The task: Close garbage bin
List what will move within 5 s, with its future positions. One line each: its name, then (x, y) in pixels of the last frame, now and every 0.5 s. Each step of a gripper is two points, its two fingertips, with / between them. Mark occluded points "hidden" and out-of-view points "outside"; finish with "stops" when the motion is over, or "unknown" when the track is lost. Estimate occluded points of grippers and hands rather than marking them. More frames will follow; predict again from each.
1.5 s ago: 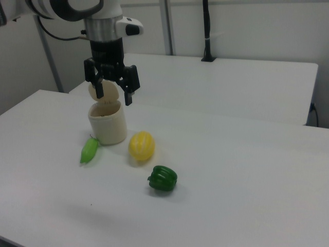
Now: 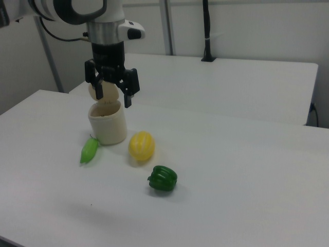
beige garbage bin lid: (104, 92) (104, 92) (104, 92) (104, 92) (104, 92) (104, 92) (104, 92) (104, 92) (104, 92) (103, 94) (104, 99)
gripper: (127, 105)/(101, 98) (124, 106)/(105, 101) (112, 105)/(111, 105) (109, 90)/(109, 90) (107, 77)/(107, 77) (102, 73)/(101, 73) (107, 68)/(107, 68) (109, 71)/(108, 71) (106, 70)/(106, 70) (99, 86)/(99, 86) (100, 89)/(100, 89)

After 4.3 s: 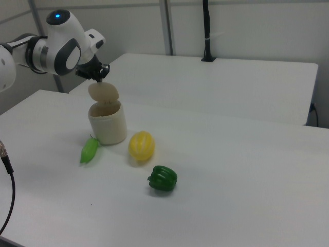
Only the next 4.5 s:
beige garbage bin lid: (103, 93) (104, 97) (104, 102) (105, 107) stops
gripper: (101, 81)/(101, 81) (98, 87)/(97, 87) (101, 98)/(101, 98) (101, 109)/(101, 109) (102, 113)/(102, 113) (103, 111)/(103, 111) (113, 105)/(111, 104) (120, 119)/(115, 117) (133, 116)/(117, 111) (136, 109)/(113, 102)

